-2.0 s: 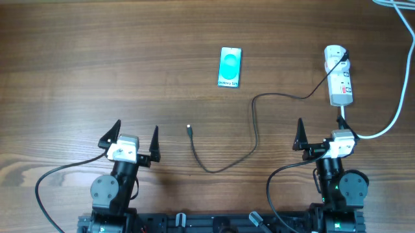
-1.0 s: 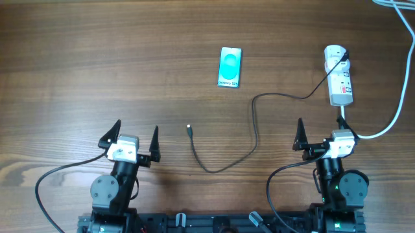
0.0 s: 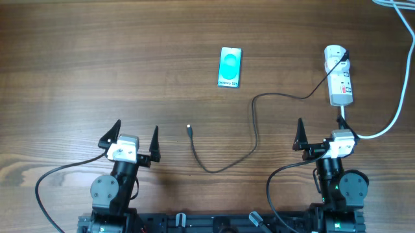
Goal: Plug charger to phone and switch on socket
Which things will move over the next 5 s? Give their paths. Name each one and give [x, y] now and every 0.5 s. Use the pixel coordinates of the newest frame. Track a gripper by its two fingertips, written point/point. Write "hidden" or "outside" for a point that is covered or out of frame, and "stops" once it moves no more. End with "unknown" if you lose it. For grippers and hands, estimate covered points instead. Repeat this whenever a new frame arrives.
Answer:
phone with turquoise screen: [230, 67] [230, 67] [230, 67] [230, 67] [230, 67] [230, 67] [230, 67] hidden [220, 98] [218, 103] [218, 104]
robot's left gripper: [121, 121]/[156, 127] [121, 119]/[156, 125] [137, 129]/[163, 134] [152, 89]/[181, 82] [186, 56]/[202, 52] [217, 74]/[219, 74] [216, 70]/[245, 72] [216, 74]/[241, 77] [212, 95]/[232, 99] [204, 111]/[232, 115] [202, 99]/[230, 102]

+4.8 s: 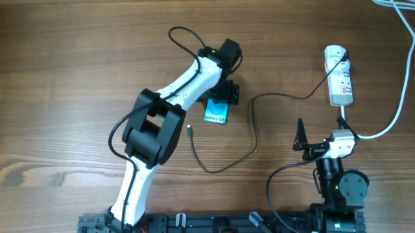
phone with turquoise screen: [218, 104] [218, 104] [218, 104] [218, 104] [218, 104] [218, 104] [218, 104] [218, 103] [218, 103] [201, 99] [180, 93]
robot's left gripper: [203, 100]/[231, 103] [201, 99]/[230, 102] [205, 102]/[233, 106] [205, 102]/[234, 106] [204, 102]/[233, 106] [204, 103]/[232, 106] [204, 103]/[232, 106] [206, 101]/[231, 105] [208, 101]/[229, 103] [199, 101]/[218, 102] [171, 92]/[190, 91]

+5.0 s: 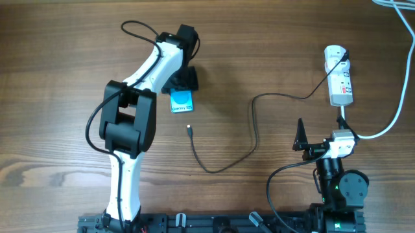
robot's left gripper: [171, 92]/[190, 91] [166, 88]/[191, 88] [167, 90]/[194, 88] [171, 90]/[194, 90] [173, 89]/[193, 89] [174, 88]/[200, 90] [172, 90]/[196, 89] [170, 92]/[193, 88] [170, 89]/[193, 88] [171, 89]/[191, 89] [171, 91]/[190, 90]

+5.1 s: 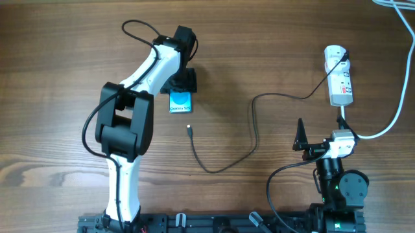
phone with turquoise screen: [180, 93] [188, 88] [193, 86] [195, 86] [194, 86] [194, 86] [194, 87] [200, 76] [202, 60] [198, 56] [194, 56]
robot's left gripper: [171, 92]/[190, 92] [174, 87]/[193, 85] [187, 87]/[203, 85] [187, 87]/[204, 85] [187, 88]/[204, 85] [186, 87]/[204, 84] [187, 87]/[206, 84] [191, 84]/[211, 78] [197, 61]/[201, 58] [200, 53]/[201, 52] [199, 53]/[199, 52]
robot's right gripper: [301, 119]/[338, 116] [296, 119]/[327, 117] [280, 116]/[302, 113] [263, 88]/[276, 93] [195, 99]/[209, 100] [191, 94]/[198, 95] [197, 94]/[198, 94] [199, 89]/[199, 89] [207, 73]/[207, 73] [203, 70]/[203, 70] [197, 72]/[197, 72]

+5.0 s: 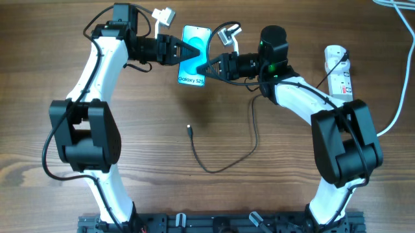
phone with turquoise screen: [194, 56] [193, 58] [194, 60] [195, 61] [193, 60] [187, 61] [180, 69] [171, 74] [165, 80] [147, 81] [147, 79]
robot's left gripper: [199, 53]/[199, 52] [199, 56]/[199, 55] [199, 58]/[199, 57] [204, 61]/[204, 61] [204, 61]/[204, 61] [196, 65]/[196, 65] [186, 74]/[187, 74] [175, 78]/[176, 77] [174, 81]/[174, 81] [149, 81]/[149, 81] [153, 78]/[153, 78]
robot's right gripper: [197, 72]/[197, 72] [198, 73]/[198, 73] [198, 75]/[198, 75] [199, 75]/[199, 76] [201, 75]/[201, 75] [203, 78]/[203, 79] [208, 100]/[208, 102] [214, 112]/[220, 115] [229, 110]/[243, 110] [192, 121]/[206, 116] [183, 130]/[195, 124]

